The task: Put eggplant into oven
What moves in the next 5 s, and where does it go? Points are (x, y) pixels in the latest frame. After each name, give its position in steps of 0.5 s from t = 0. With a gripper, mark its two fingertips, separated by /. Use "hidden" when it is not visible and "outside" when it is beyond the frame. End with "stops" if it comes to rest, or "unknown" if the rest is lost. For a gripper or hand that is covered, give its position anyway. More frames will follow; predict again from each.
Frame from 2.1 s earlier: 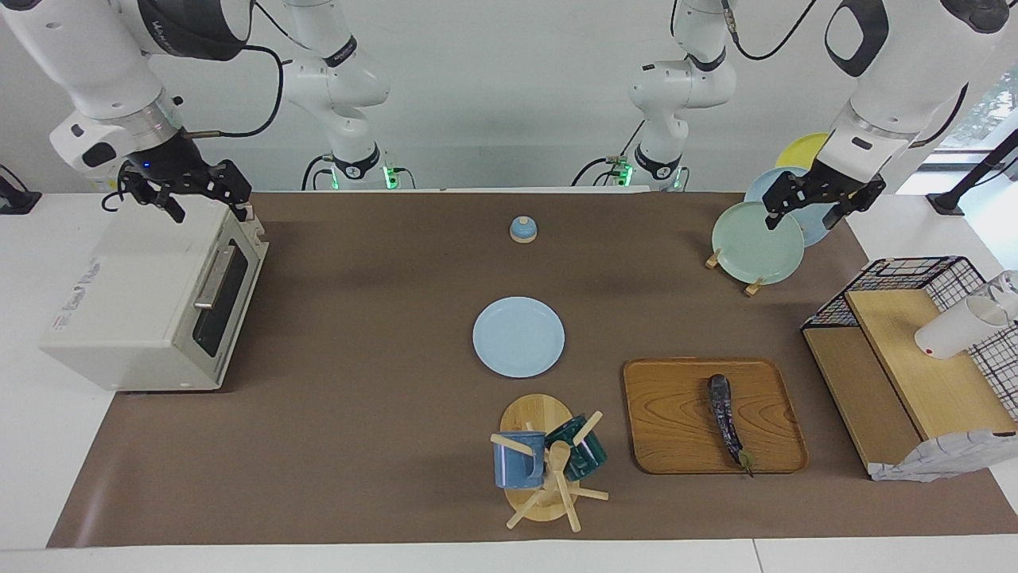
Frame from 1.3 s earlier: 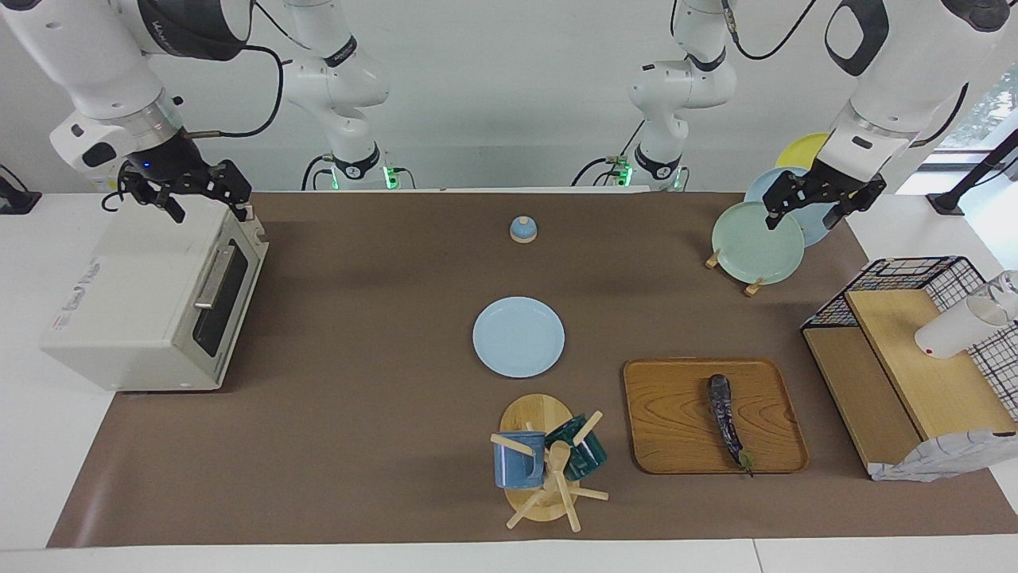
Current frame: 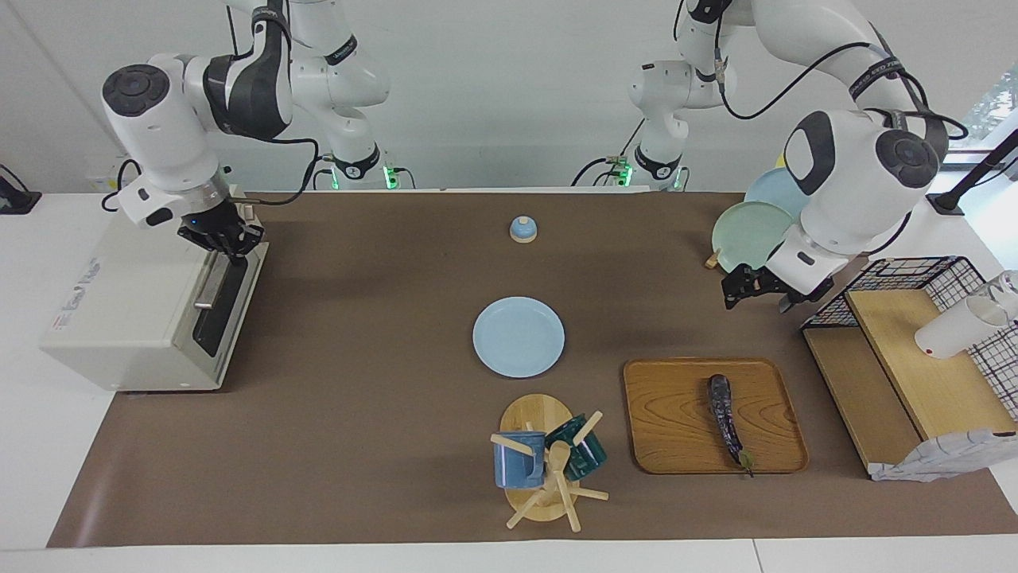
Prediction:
dark purple eggplant: (725, 420) (725, 420) (725, 420) (725, 420) (725, 420) (722, 419) (725, 392) (692, 340) (585, 301) (532, 307) (513, 325)
oven door with glass window: (226, 298) (226, 298) (226, 298) (226, 298) (236, 300) (252, 307) (264, 315) (272, 319) stops
robot's left gripper: (733, 305)/(782, 307) (714, 354)/(761, 359) (704, 385)/(749, 390) (697, 391)/(743, 398) (696, 392)/(734, 400) (706, 396)/(726, 400) (708, 349)/(729, 353) (658, 298)/(679, 302) (546, 273)/(565, 277) (508, 292)/(527, 295) (501, 308)/(519, 311)
robot's right gripper: (237, 262)/(238, 262) (231, 262)/(231, 263) (223, 263)/(224, 263) (225, 265)/(225, 266) (254, 274)/(255, 274) (292, 308)/(292, 308) (311, 325)/(311, 325) (317, 333)/(317, 333) (334, 343)/(334, 343) (321, 322)/(329, 323) (325, 301)/(354, 302)

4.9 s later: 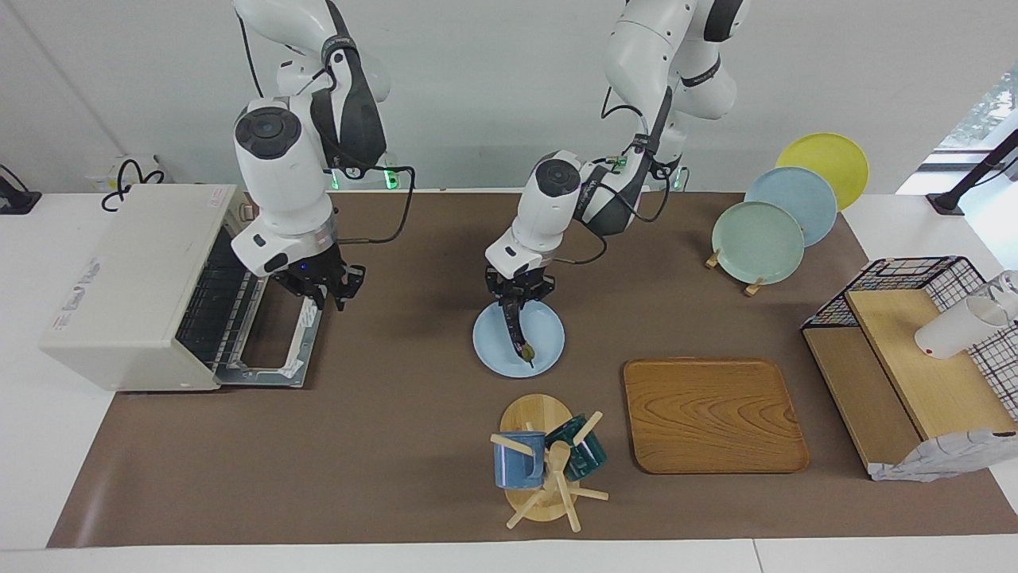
dark purple eggplant: (514, 323) (509, 331) (511, 331) (509, 331) (509, 331) (509, 331) (507, 331) (483, 330) (372, 306) (270, 305) (212, 298)
light blue plate: (519, 336) (519, 336) (519, 336) (519, 336) (519, 336) (519, 336) (515, 336) (494, 336) (380, 310) (281, 310) (221, 299)
robot's left gripper: (501, 308)/(519, 311) (503, 305)/(543, 311) (600, 299)/(645, 305) (679, 305)/(725, 312) (727, 293)/(776, 298) (753, 255)/(806, 257) (760, 231)/(813, 230) (754, 236)/(807, 235) (763, 209)/(817, 209) stops
robot's right gripper: (328, 301)/(350, 302) (313, 302)/(359, 303) (329, 309)/(382, 309) (469, 312)/(518, 315) (537, 336)/(580, 336) (543, 342)/(572, 342) (552, 344)/(562, 344) (523, 330)/(525, 330) (420, 318)/(421, 319) (302, 309)/(303, 309) (265, 301)/(267, 301)

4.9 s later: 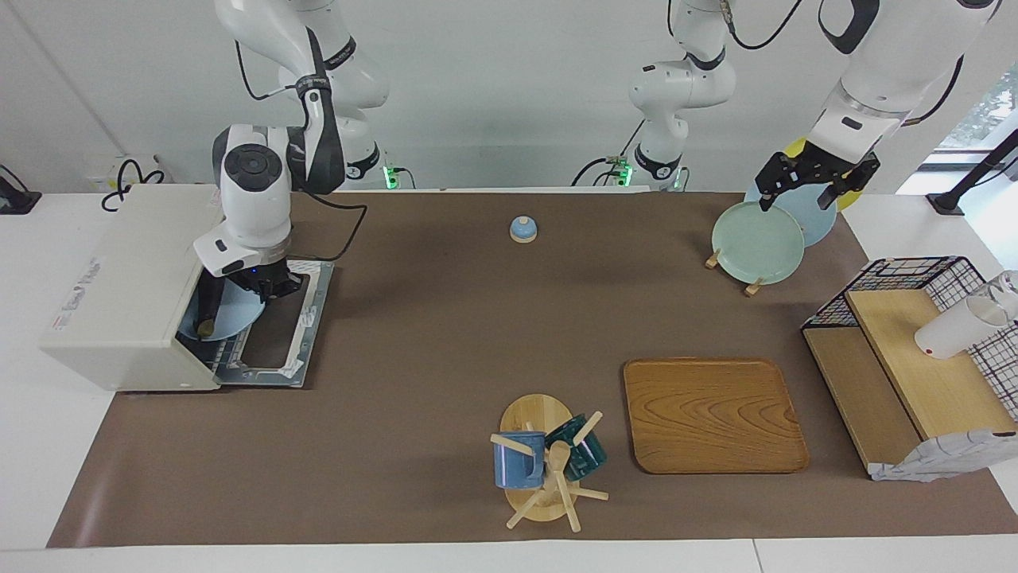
light blue plate: (221, 299) (221, 301) (225, 303) (227, 304) (227, 304) (227, 304) (227, 304) (227, 304) (210, 301) (198, 297) (184, 296)
oven door with glass window: (277, 322) (277, 322) (277, 322) (277, 322) (277, 322) (277, 322) (277, 322) (277, 322) (261, 312) (244, 304) (226, 298)
robot's right gripper: (265, 301)/(266, 301) (265, 306)/(267, 306) (255, 300)/(281, 304) (316, 316)/(321, 317) (344, 325)/(345, 326) (332, 322)/(333, 322) (324, 320)/(324, 320) (323, 320)/(323, 320) (302, 308)/(302, 308) (239, 281)/(241, 281) (217, 275)/(225, 276)

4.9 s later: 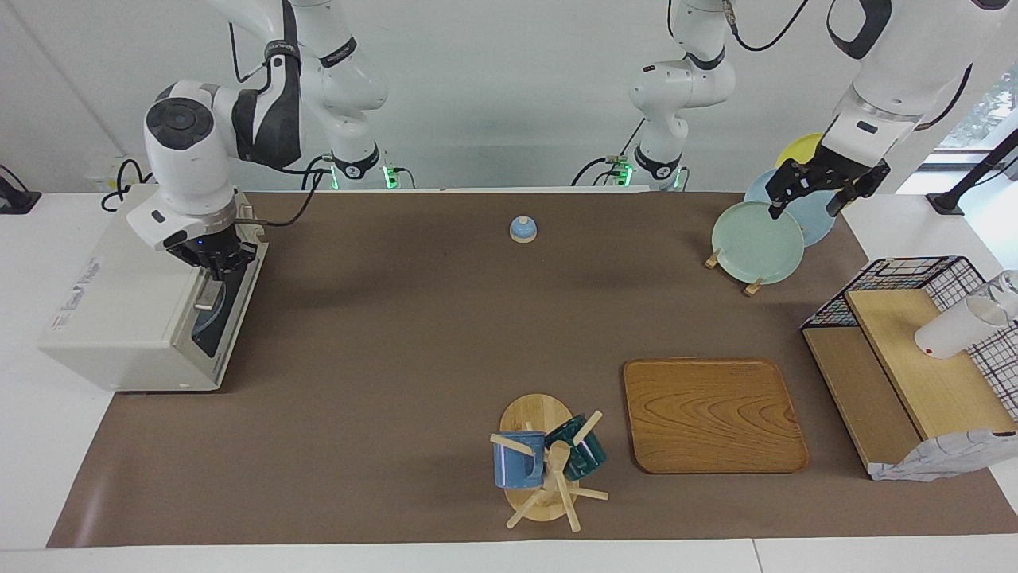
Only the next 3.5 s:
robot's right gripper: (216, 277)/(221, 277) (209, 261)/(238, 263) (194, 240)/(249, 242) (185, 229)/(241, 232) (186, 227)/(242, 230) (184, 233)/(240, 235) (165, 229)/(221, 233) (162, 229)/(218, 234)

